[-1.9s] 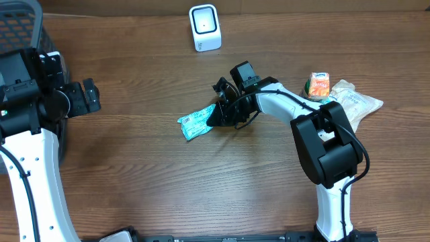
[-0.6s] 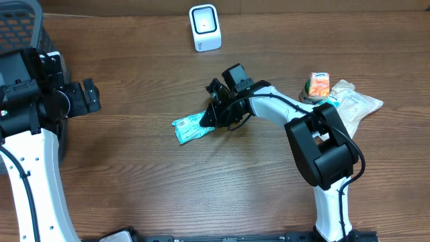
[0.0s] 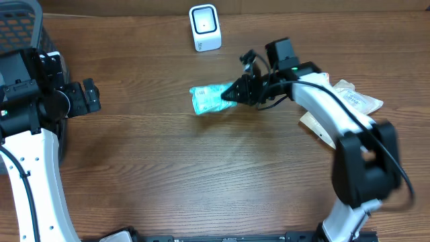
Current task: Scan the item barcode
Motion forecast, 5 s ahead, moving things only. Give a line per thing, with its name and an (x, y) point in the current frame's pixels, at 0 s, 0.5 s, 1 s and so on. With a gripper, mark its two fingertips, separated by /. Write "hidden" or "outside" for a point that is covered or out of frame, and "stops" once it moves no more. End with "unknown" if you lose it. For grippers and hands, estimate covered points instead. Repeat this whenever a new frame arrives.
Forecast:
teal wipes packet: (214, 97) (222, 82) (228, 84) hidden (214, 5) (209, 12) (206, 17) (212, 12) (210, 13) (211, 10) (227, 36)
robot's right gripper: (224, 97)/(225, 97) (235, 83)/(236, 83) (242, 82)/(243, 81) (227, 3)/(229, 2) outside (211, 11)/(211, 10) (212, 16)/(212, 15) (216, 10)/(216, 9) (215, 10)/(216, 9) (216, 18)/(216, 18) (227, 37)/(228, 36)

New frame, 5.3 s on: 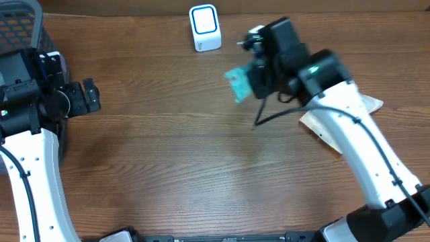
teal wipes packet: (245, 82) (305, 84) (324, 87) (333, 94) (338, 108) (334, 107) stops
robot's right gripper: (260, 77)/(261, 77) (324, 79)/(325, 80) (335, 88)/(338, 90) (325, 85)/(351, 101) (342, 68)/(373, 82) (303, 89)/(336, 90) (297, 118)/(337, 111) (308, 94)/(352, 89) (315, 104)/(360, 91) (294, 142)/(331, 127) (285, 148)/(319, 132)

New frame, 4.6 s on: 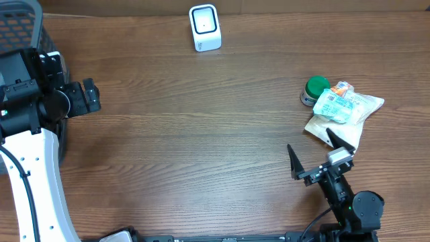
robot's left gripper: (53, 104)/(94, 94) (53, 104)/(94, 94) (53, 104)/(94, 94) (53, 104)/(94, 94) (55, 102)/(97, 93) (73, 107)/(122, 107) (99, 111)/(141, 116) (117, 135)/(154, 140) (121, 138)/(157, 144) stops

